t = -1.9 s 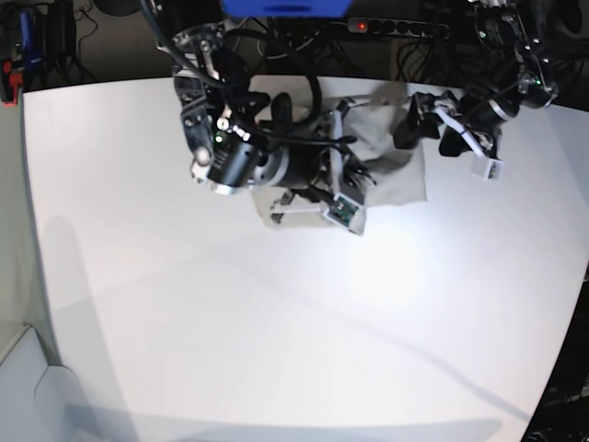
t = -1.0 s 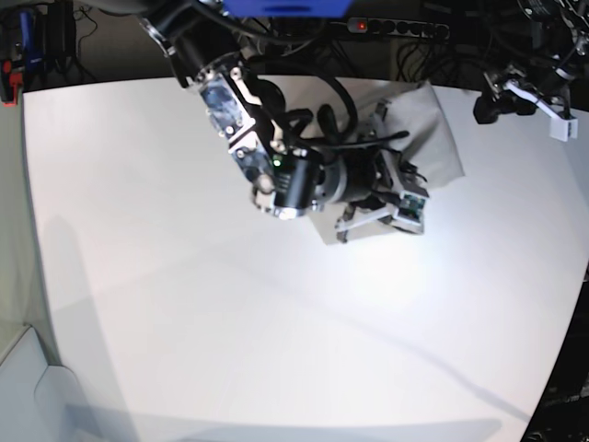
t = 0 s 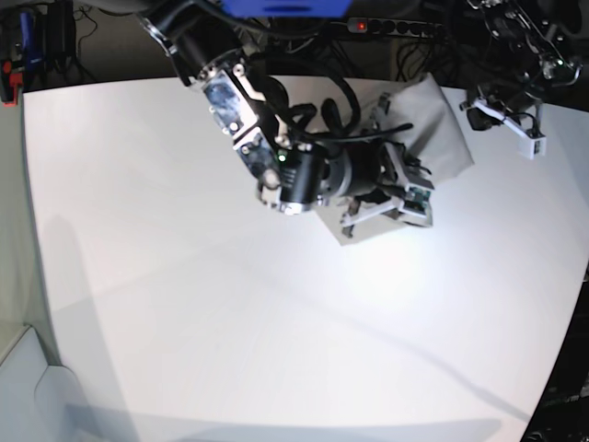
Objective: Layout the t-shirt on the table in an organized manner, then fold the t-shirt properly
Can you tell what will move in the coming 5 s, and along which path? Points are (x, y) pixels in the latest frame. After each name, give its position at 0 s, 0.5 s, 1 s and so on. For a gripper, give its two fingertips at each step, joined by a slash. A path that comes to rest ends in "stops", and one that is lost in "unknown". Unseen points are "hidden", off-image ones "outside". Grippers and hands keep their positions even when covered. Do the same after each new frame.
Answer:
robot's left gripper: (474, 126)/(474, 126) (458, 139)/(458, 139) (458, 139)/(458, 139) (454, 139)/(454, 139) (454, 139)/(454, 139) (455, 138)/(455, 138) (466, 129)/(466, 129) (471, 123)/(471, 123) (489, 108)/(489, 108) (481, 103)/(481, 103) (472, 118)/(471, 118)
robot's right gripper: (413, 164)/(411, 169) (423, 161)/(421, 166) (441, 138)/(440, 144) (439, 149)/(437, 154) (447, 145)/(443, 160) (467, 168)/(457, 199) (410, 186)/(407, 190) (409, 153)/(406, 159) (434, 152)/(429, 164) (446, 140)/(442, 152) (419, 170)/(416, 181)

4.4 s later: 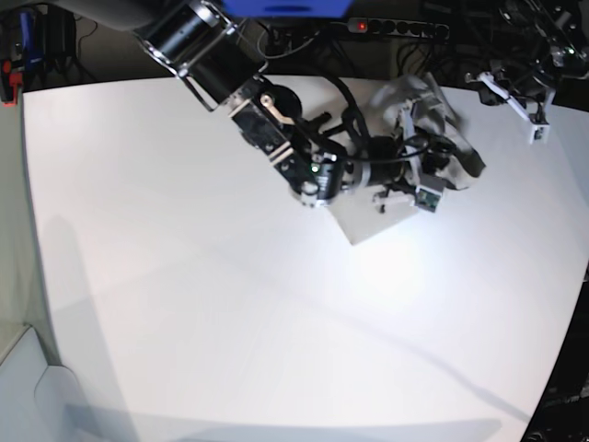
light grey t-shirt: (383, 158) (383, 158) (383, 158) (383, 158) (379, 159) (366, 162) (352, 169) (320, 173) (273, 174) (260, 178) (260, 186)
robot's left gripper: (484, 100)/(484, 100) (473, 115)/(473, 115) (489, 119)/(449, 114) (462, 128)/(431, 136) (451, 145)/(424, 158) (422, 158)/(416, 160) (396, 192)/(389, 189) (341, 244)/(337, 236) (252, 225)/(253, 216) (238, 228)/(240, 219) (251, 240)/(252, 219)
robot's right gripper: (450, 147)/(445, 160) (461, 166)/(458, 177) (342, 167)/(337, 178) (301, 166)/(295, 176) (300, 164)/(294, 174) (269, 186)/(262, 195) (235, 203)/(228, 211) (181, 213)/(173, 219) (85, 205)/(76, 207) (59, 186)/(51, 187) (61, 184)/(53, 185)

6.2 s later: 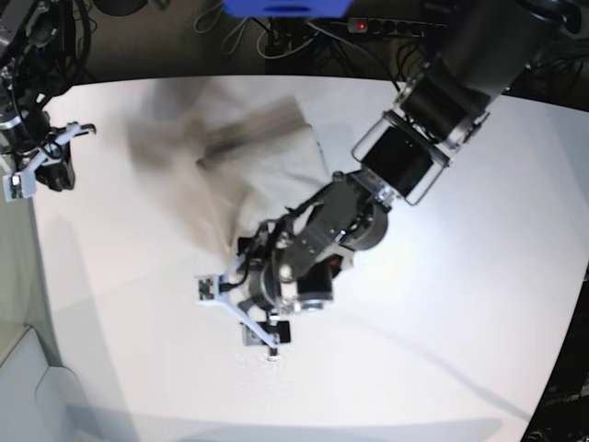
light grey t-shirt: (273, 196) (279, 200) (284, 203) (289, 206) (289, 206) (289, 206) (289, 207) (289, 208) (289, 209) stops
robot's left gripper: (251, 316)/(250, 272) (385, 296)/(374, 285) (429, 236)/(429, 236) (421, 233)/(421, 233) (497, 190)/(497, 190) (506, 111)/(506, 111) (503, 96)/(503, 96) (498, 95)/(498, 95) (494, 92)/(494, 92) (495, 93)/(494, 93) (472, 76)/(472, 76)
robot's right gripper: (74, 187)/(65, 189) (144, 203)/(140, 204) (181, 190)/(178, 191) (239, 154)/(236, 156) (241, 165)/(238, 167) (332, 150)/(330, 152) (325, 163)/(323, 164) (341, 171)/(339, 173) (356, 133)/(354, 135) (351, 133)/(350, 135) (235, 129)/(234, 130)

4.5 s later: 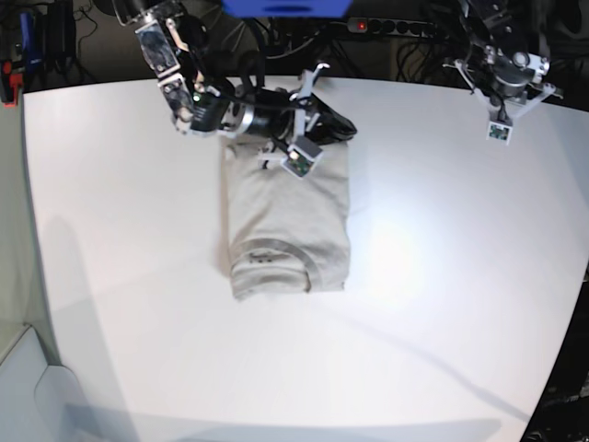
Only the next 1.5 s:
robot's left gripper: (495, 93)/(494, 93) (472, 76)/(472, 76) (429, 62)/(429, 62) outside
robot's right gripper: (351, 133)/(350, 135) (235, 129)/(234, 130) (172, 76)/(171, 77) (179, 12)/(178, 13)

